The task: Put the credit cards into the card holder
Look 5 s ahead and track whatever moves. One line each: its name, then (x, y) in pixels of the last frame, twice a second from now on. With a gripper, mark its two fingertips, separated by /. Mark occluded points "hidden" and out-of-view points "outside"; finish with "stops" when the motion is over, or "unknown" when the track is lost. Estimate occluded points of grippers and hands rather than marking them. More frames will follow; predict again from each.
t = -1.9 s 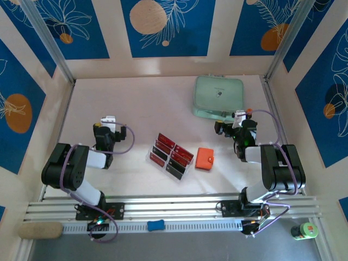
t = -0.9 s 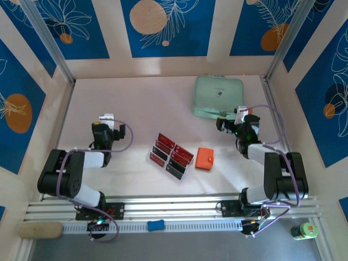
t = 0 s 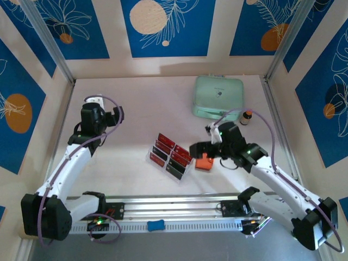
clear stand with red and black cards: (170, 157) (170, 157) (165, 154) (163, 153) (162, 152) (159, 145) (155, 136) (155, 136) (156, 135) (162, 132) (165, 131)
robot's left gripper: (98, 113)/(118, 109) (104, 118)/(124, 115) (105, 119)/(125, 115) (105, 119)/(125, 116) (106, 119)/(125, 116) (106, 120)/(126, 117) (105, 133)/(124, 127) (109, 146)/(127, 141) (113, 145)/(131, 142) (124, 133)/(142, 132) (130, 127)/(148, 127)
robot's right gripper: (191, 149)/(206, 147) (185, 183)/(201, 180) (174, 181)/(189, 179) (169, 179)/(183, 176) (166, 185)/(180, 180) (153, 172)/(167, 166) (153, 157)/(167, 153) (164, 152)/(178, 149) (172, 151)/(185, 149) (173, 154)/(187, 152) (166, 164)/(179, 161)

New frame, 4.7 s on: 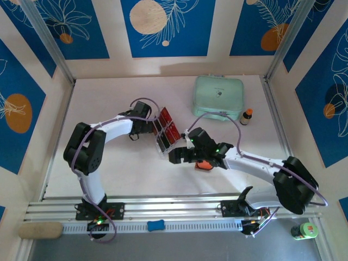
clear stand with red and black cards: (165, 132) (165, 131) (164, 130) (163, 125) (161, 115) stops
orange card holder wallet: (204, 159) (204, 159) (204, 159) (204, 159) (204, 159) (204, 159) (204, 159) (204, 159) (203, 158) (196, 154) (181, 142)
robot's left gripper: (129, 129)/(147, 128) (127, 125)/(146, 125) (119, 119)/(138, 117) (116, 119)/(135, 115) (115, 119)/(135, 115) (120, 124)/(138, 120) (128, 128)/(146, 125) (130, 129)/(148, 125) (130, 129)/(148, 126) (130, 130)/(149, 126) (137, 124)/(151, 117)
robot's right gripper: (171, 157)/(184, 155) (162, 164)/(175, 161) (156, 158)/(169, 156) (148, 147)/(161, 147) (149, 138)/(160, 137) (188, 149)/(200, 151) (207, 162)/(214, 167) (206, 162)/(213, 167) (206, 163)/(212, 167) (200, 161)/(200, 161) (172, 137)/(172, 138)

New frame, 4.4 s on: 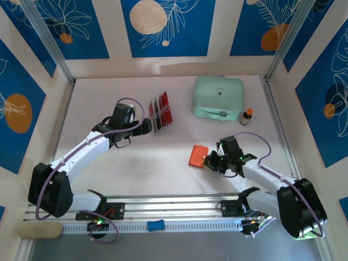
orange card holder wallet: (198, 156) (184, 144) (169, 133) (157, 124) (156, 124) (156, 123) (155, 122) (154, 122) (153, 120) (153, 124) (155, 126)
robot's left gripper: (130, 129)/(148, 126) (136, 128)/(151, 121) (144, 119)/(153, 112) (149, 116)/(154, 110) (149, 120)/(155, 113) (150, 116)/(154, 110) (150, 117)/(154, 111) (150, 116)/(154, 110) (151, 113)/(152, 111) (151, 115)/(151, 115) (153, 117)/(154, 117)
robot's right gripper: (204, 163)/(204, 164) (175, 140)/(175, 140) (165, 130)/(165, 130) (162, 127)/(162, 127) (162, 127)/(162, 127) (161, 127)/(161, 127) (161, 126)/(161, 126) (160, 126)/(160, 126) (161, 126)/(161, 126) (169, 122)/(174, 125) (159, 129)/(168, 128)

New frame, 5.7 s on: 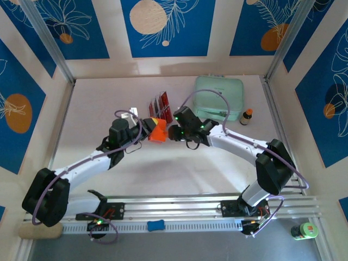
orange card holder wallet: (158, 130) (159, 125) (160, 119) (161, 115) (161, 114) (162, 113) (163, 113) (164, 116) (165, 123) (166, 128) (168, 133)
robot's left gripper: (156, 122)/(156, 121) (157, 117)/(157, 117) (158, 109)/(158, 108) (157, 107)/(157, 106) (158, 106)/(158, 105) (159, 105)/(159, 104) (159, 105)/(159, 104) (160, 106)/(161, 104) (149, 116)/(155, 107) (154, 116)/(173, 116) (157, 124)/(176, 127)
robot's right gripper: (173, 133)/(179, 133) (183, 127)/(191, 129) (166, 118)/(172, 122) (171, 118)/(174, 120) (170, 116)/(172, 118) (169, 114)/(170, 116) (168, 115)/(169, 117) (169, 116)/(169, 116) (175, 127)/(175, 128) (175, 134)/(175, 135) (176, 136)/(176, 136)

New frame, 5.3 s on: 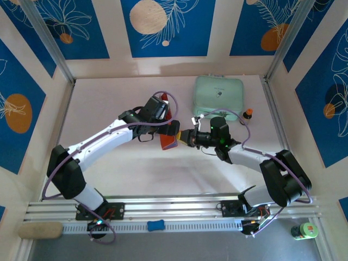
orange card holder wallet: (169, 136) (170, 137) (171, 137) (170, 138) (171, 141) (171, 143) (167, 151) (165, 154) stops
robot's left gripper: (156, 124)/(175, 128) (154, 124)/(173, 128) (153, 124)/(172, 128) (158, 124)/(177, 128) (153, 126)/(172, 130) (143, 136)/(162, 141) (140, 144)/(159, 149) (138, 145)/(156, 151) stops
robot's right gripper: (176, 136)/(177, 136) (178, 137)/(178, 137) (178, 136)/(178, 136) (178, 136)/(178, 136) (180, 138)/(180, 138) (180, 141)/(180, 141) (178, 151)/(178, 152) (179, 154)/(179, 154) (179, 155)/(181, 157) (183, 150)/(185, 151) (175, 148)/(176, 149)

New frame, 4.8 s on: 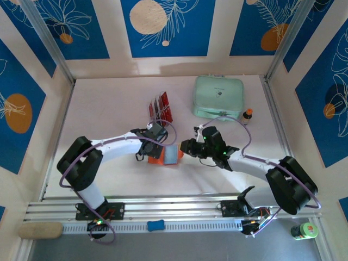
clear stand with red and black cards: (160, 113) (160, 113) (160, 113) (160, 113) (160, 113) (160, 113) (161, 113) (162, 113) (166, 113) (171, 113) (176, 113)
robot's left gripper: (137, 144)/(155, 151) (137, 144)/(155, 150) (134, 149)/(152, 154) (135, 144)/(154, 149) (122, 131)/(141, 130) (125, 123)/(142, 122) (125, 122)/(142, 121) (128, 122)/(145, 121) (138, 121)/(155, 120) (142, 121)/(159, 120) (153, 135)/(169, 128)
robot's right gripper: (180, 146)/(181, 147) (174, 153)/(174, 153) (175, 154)/(175, 154) (167, 150)/(167, 150) (160, 158)/(160, 158) (160, 159)/(160, 159) stops

